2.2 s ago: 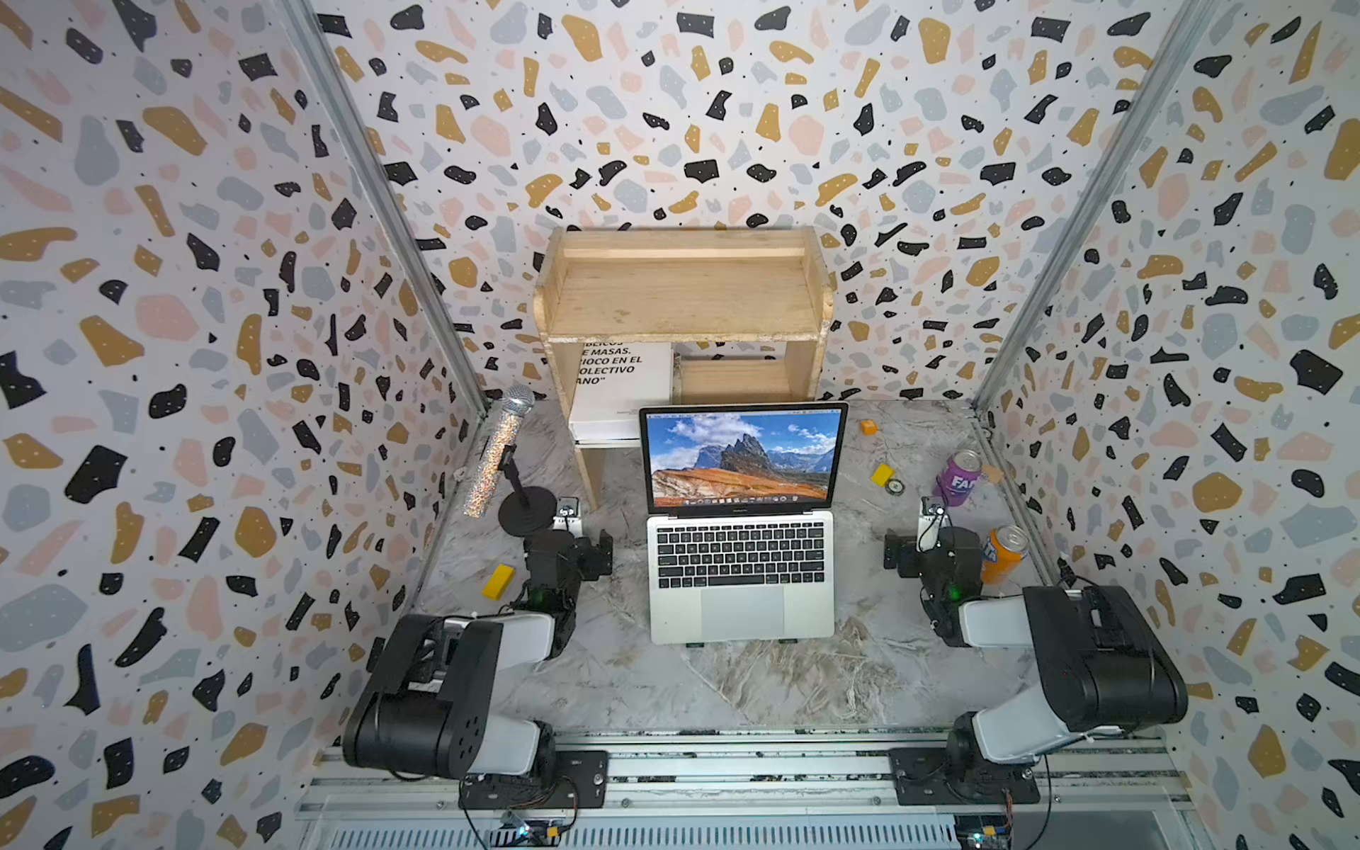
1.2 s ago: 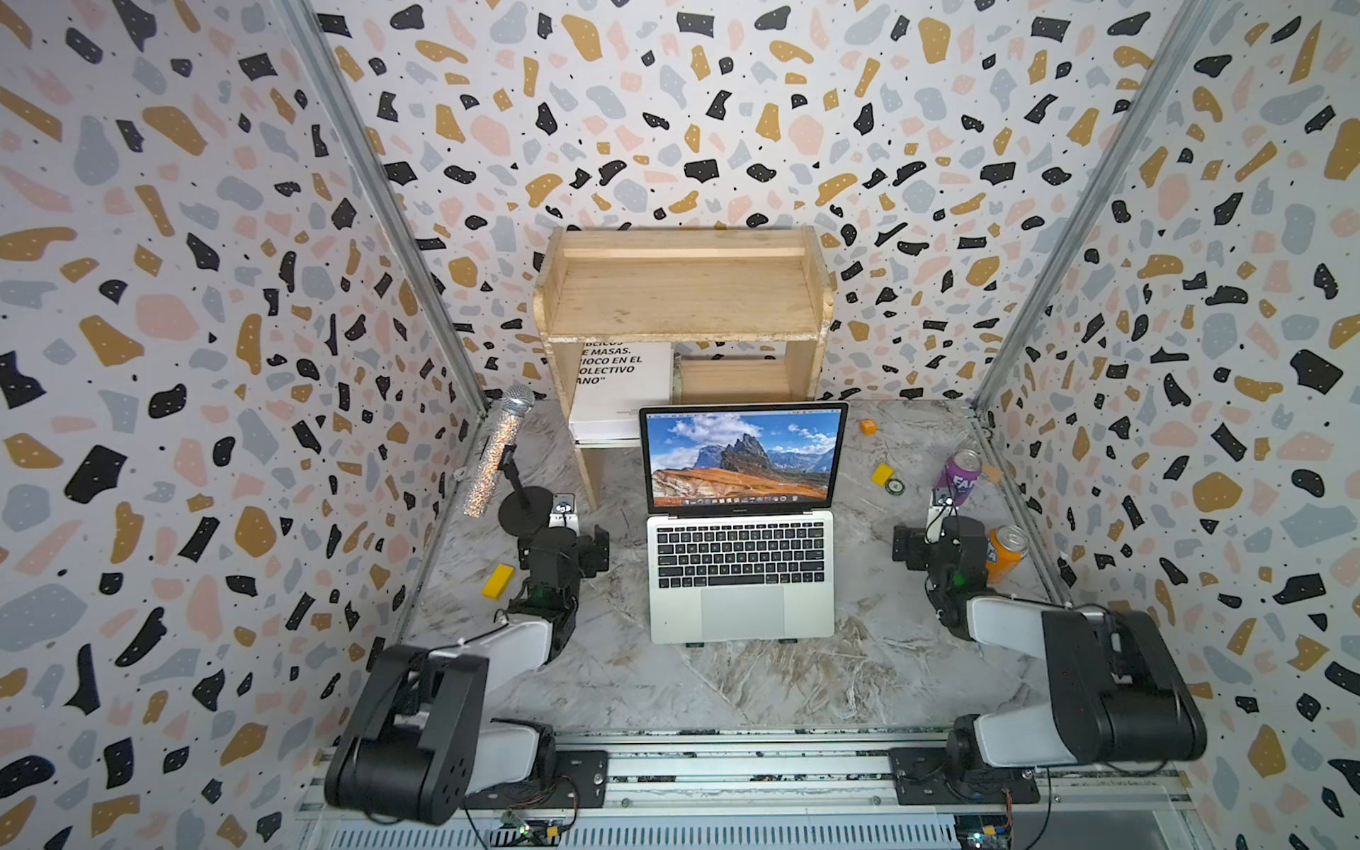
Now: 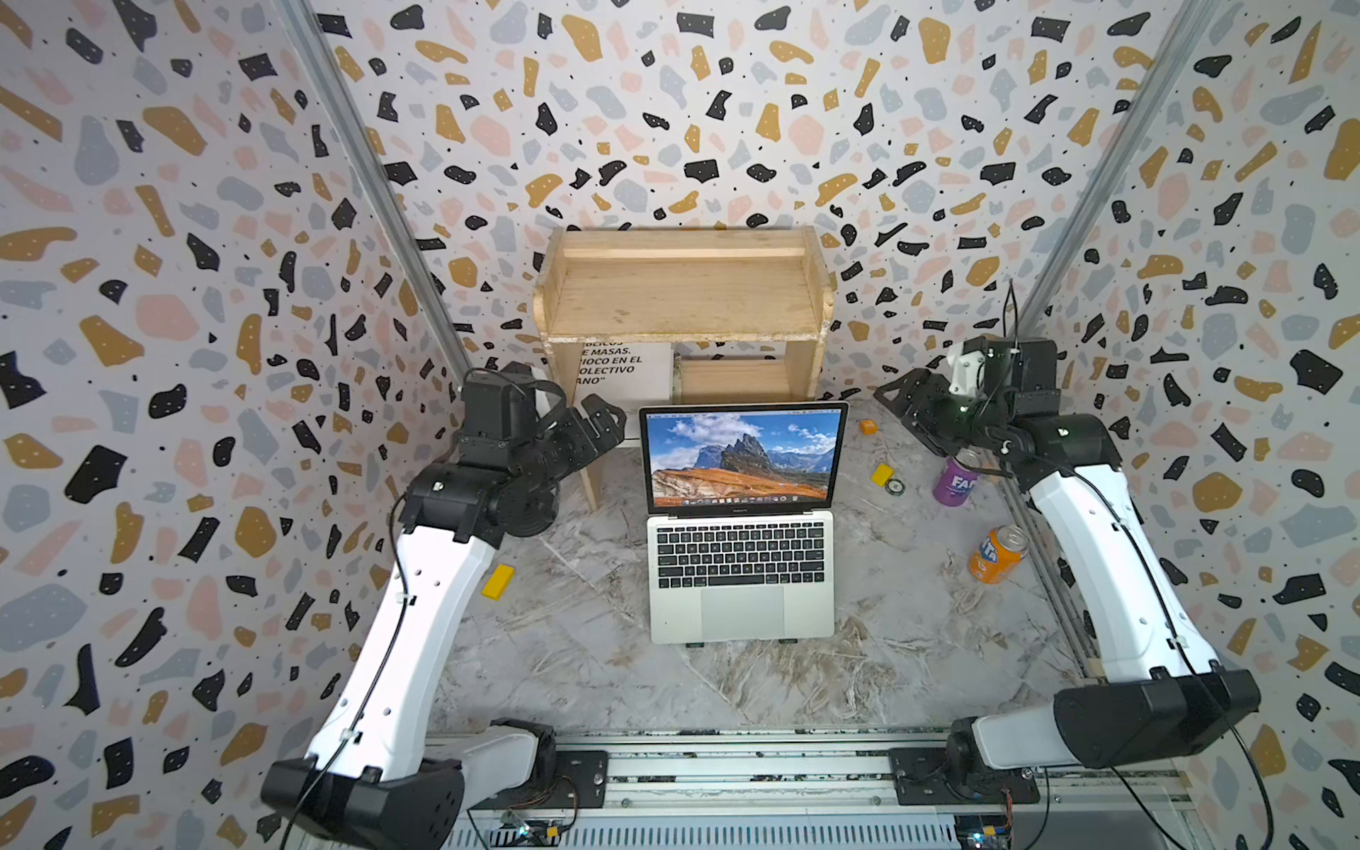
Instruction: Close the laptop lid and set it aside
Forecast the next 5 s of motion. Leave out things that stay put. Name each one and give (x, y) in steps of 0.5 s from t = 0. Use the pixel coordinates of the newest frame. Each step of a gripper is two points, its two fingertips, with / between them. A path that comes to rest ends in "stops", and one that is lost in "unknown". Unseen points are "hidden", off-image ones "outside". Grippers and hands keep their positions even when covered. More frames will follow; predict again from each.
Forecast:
left gripper: (601, 402)/(625, 425) (614, 389)/(640, 408) (625, 386)/(648, 405) (635, 382)/(657, 402) (646, 386)/(667, 405) (655, 390)/(676, 409) (657, 394)/(678, 413) (657, 398)/(678, 417) (657, 403)/(678, 422) (657, 411)/(678, 430) (657, 422)/(678, 442)
right gripper: (892, 380)/(876, 399) (856, 374)/(837, 395) (847, 376)/(829, 397) (837, 378)/(820, 399) (835, 378)/(818, 401) (833, 379)/(816, 402) (834, 383)/(817, 407) (835, 386)/(818, 409) (835, 389)/(819, 413) (835, 396)/(820, 420) (835, 407)/(820, 430)

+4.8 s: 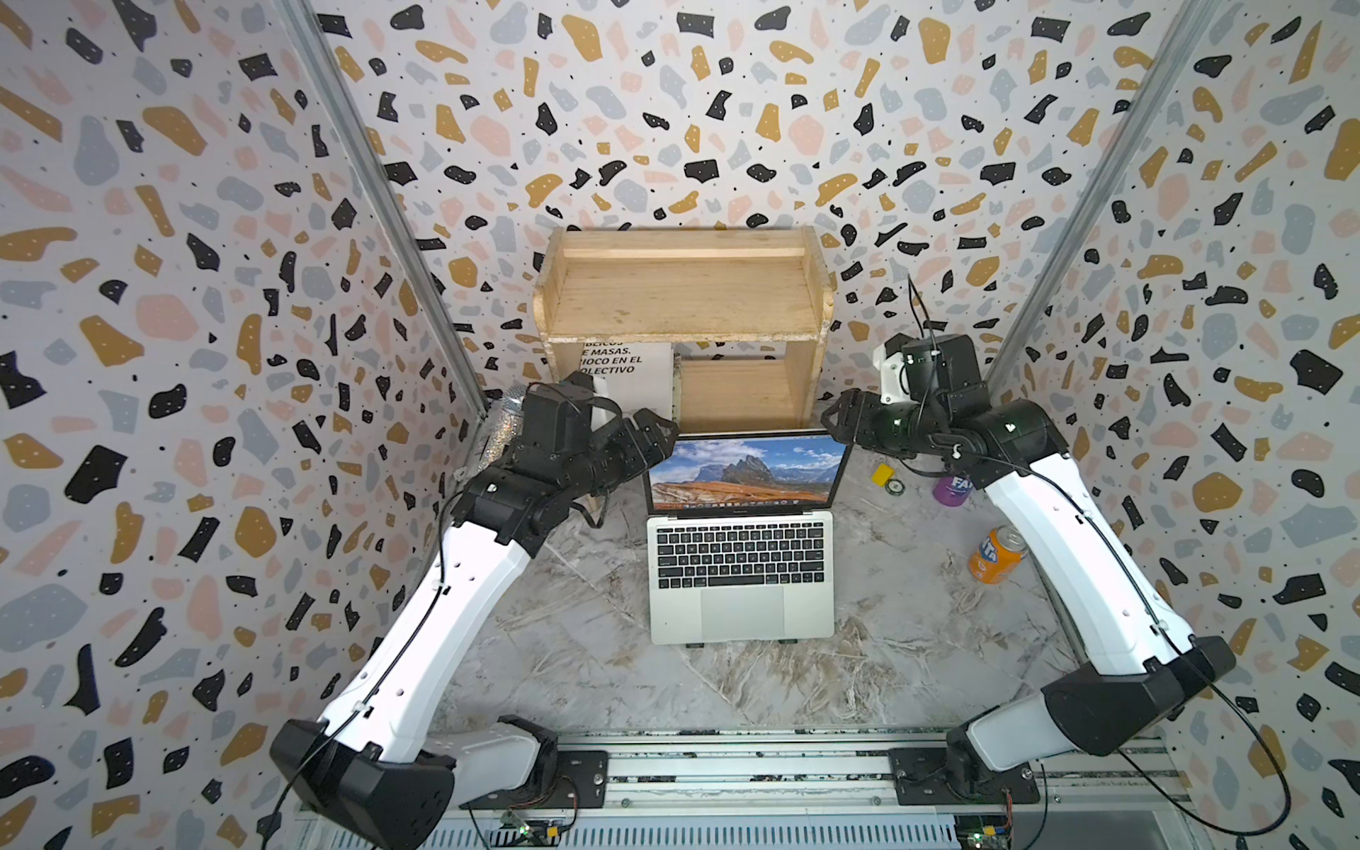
silver laptop: (742, 535) (742, 542) (742, 549) (742, 551) (742, 549) (742, 545) (742, 545) (742, 546) (742, 552) (742, 559) (742, 567)
left gripper: (657, 416)/(678, 436) (657, 430)/(677, 450) (657, 444)/(676, 465) (657, 450)/(675, 471) (657, 443)/(672, 463) (655, 427)/(667, 453) (662, 419)/(669, 451) (681, 429)/(683, 461) (683, 447)/(685, 478) (682, 468)/(682, 497) (682, 482)/(682, 512)
right gripper: (835, 402)/(820, 425) (834, 415)/(820, 438) (834, 428)/(820, 451) (831, 432)/(819, 455) (827, 423)/(815, 446) (824, 414)/(814, 441) (822, 412)/(814, 441) (822, 418)/(816, 445) (827, 431)/(820, 458) (833, 446)/(824, 472) (833, 463)/(824, 489)

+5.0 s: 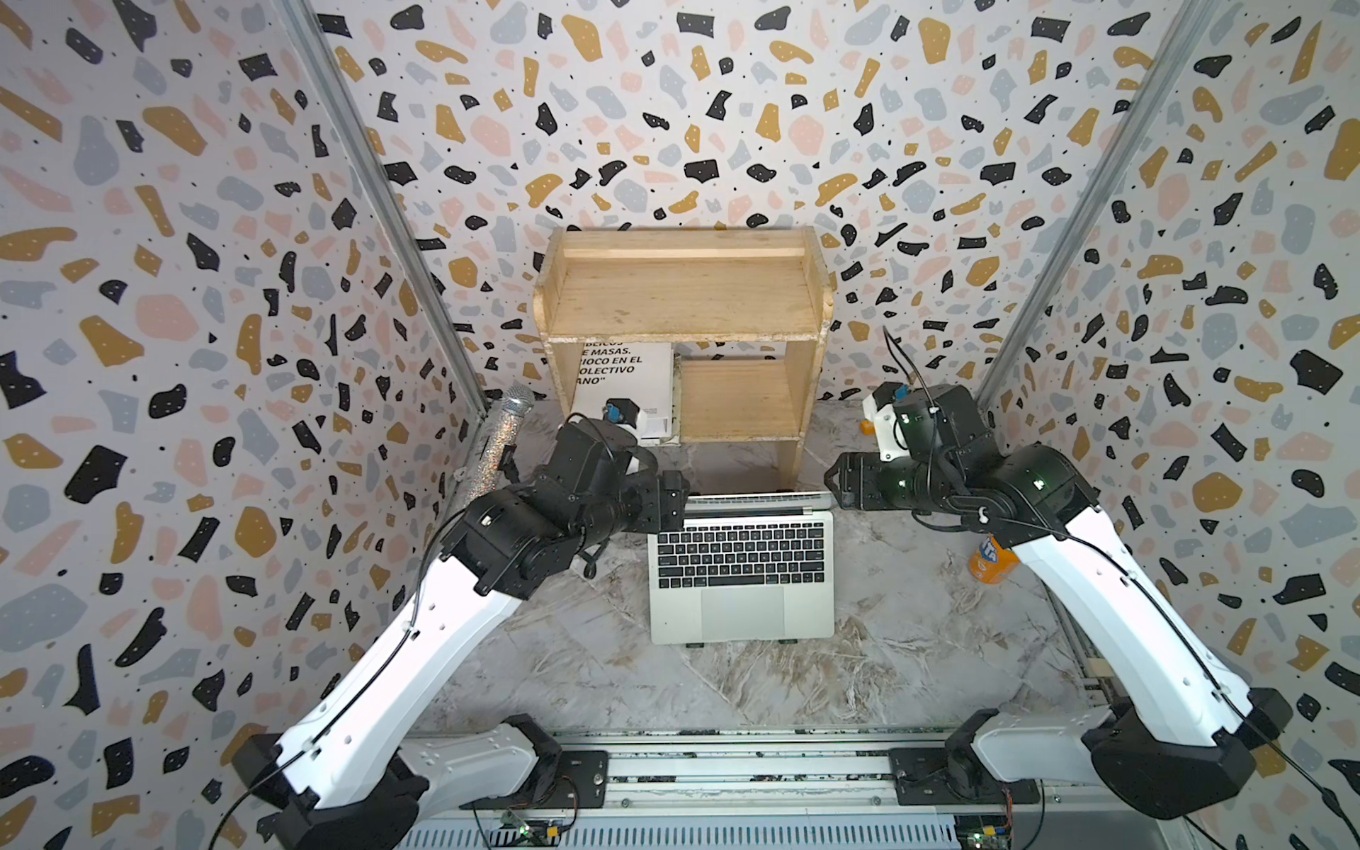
left gripper: (682, 482)/(682, 512) (680, 497)/(680, 525) (680, 506)/(680, 533) (676, 523)/(676, 549) (674, 540)/(673, 565) (673, 555)/(672, 580) (672, 564)/(672, 590) (672, 572)/(671, 598) (672, 578)/(670, 605) (672, 584)/(669, 612) (673, 589)/(671, 617)
right gripper: (833, 463)/(824, 489) (835, 476)/(824, 501) (837, 487)/(829, 510) (833, 507)/(825, 530) (832, 527)/(824, 550) (835, 546)/(827, 568) (834, 557)/(827, 580) (831, 566)/(825, 589) (826, 573)/(822, 596) (823, 580)/(820, 603) (820, 586)/(818, 609)

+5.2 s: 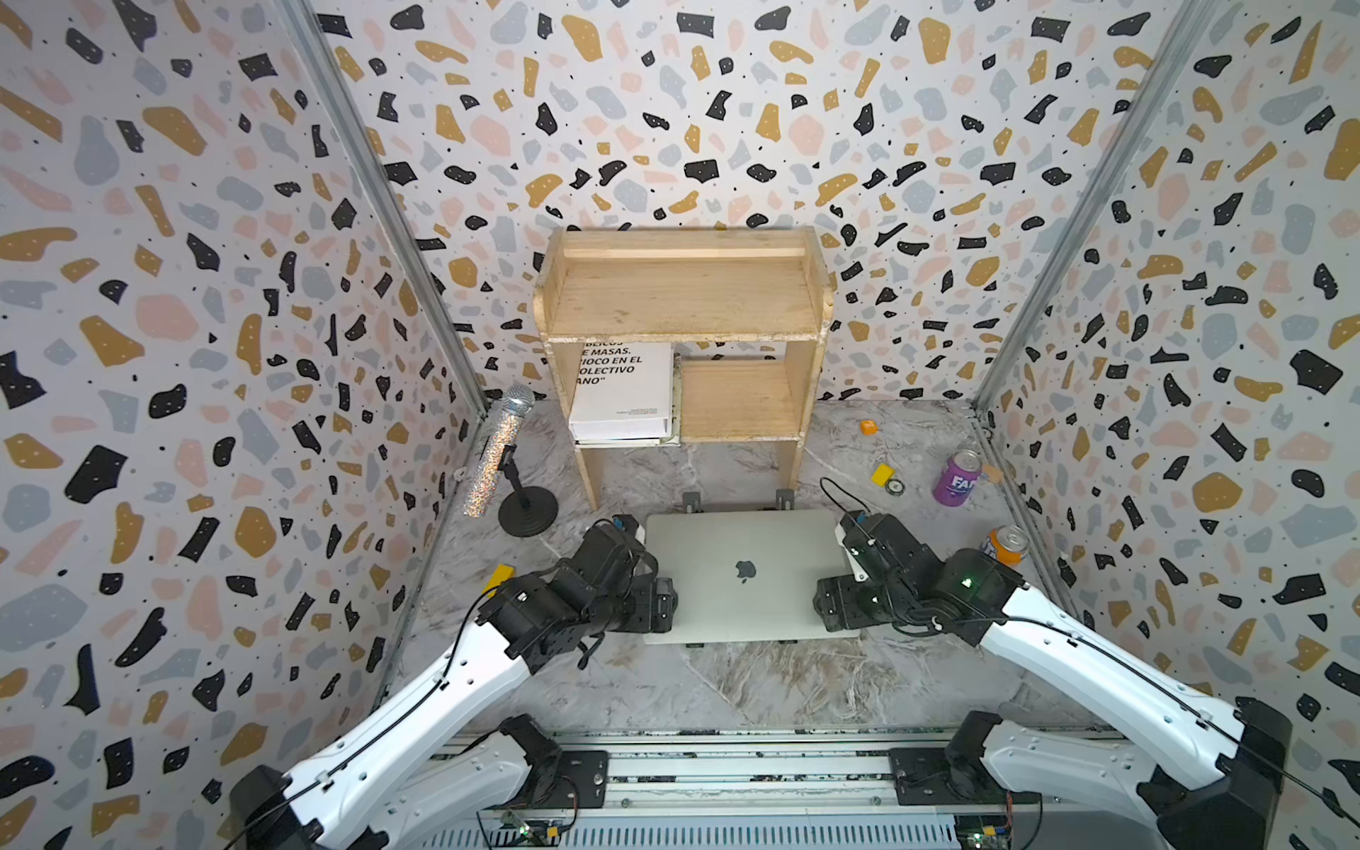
right gripper: (818, 589)/(816, 612) (814, 593)/(814, 616) (812, 595)/(812, 620) (808, 597)/(810, 623) (803, 597)/(808, 625) (801, 597)/(805, 625) (796, 595)/(802, 625) (790, 595)/(796, 624) stops

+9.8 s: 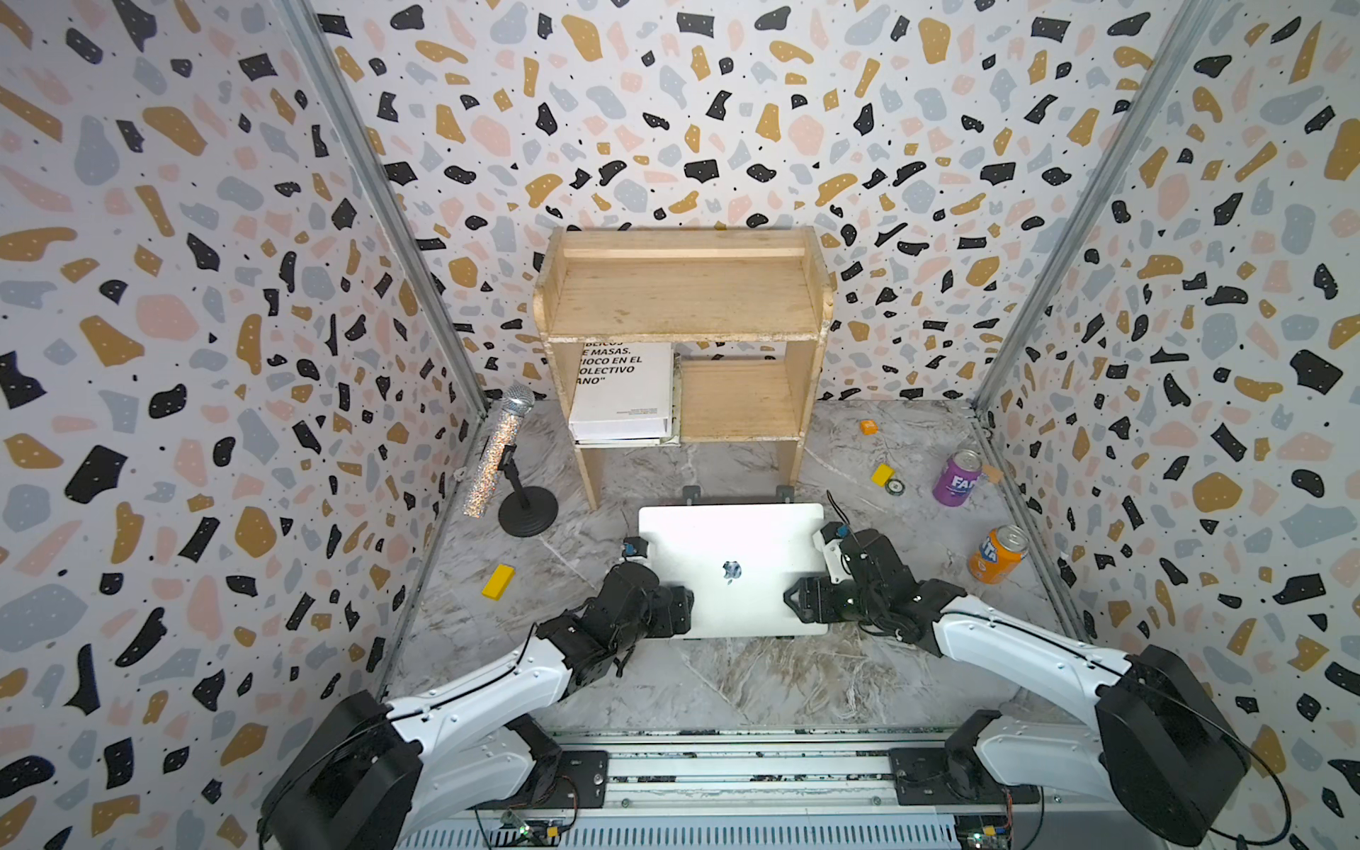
silver laptop: (733, 572) (732, 569) (731, 569) (731, 567) (729, 567) (727, 563) (727, 555) (727, 546) (727, 530) (728, 507) (718, 476)
left gripper: (688, 595)/(688, 623) (691, 591)/(689, 620) (686, 589)/(684, 618) (679, 588)/(676, 616) (671, 587)/(665, 615) (663, 580)/(657, 608) (659, 567)/(650, 597) (655, 557)/(646, 586) (647, 544)/(639, 576) (644, 527)/(634, 560) (635, 497)/(625, 533)
right gripper: (784, 593)/(799, 616) (782, 589)/(798, 612) (785, 588)/(802, 612) (790, 586)/(810, 612) (793, 585)/(816, 610) (797, 580)/(820, 606) (799, 567)/(824, 593) (805, 548)/(831, 576) (807, 532)/(834, 562) (813, 510)/(840, 542) (810, 482)/(839, 516)

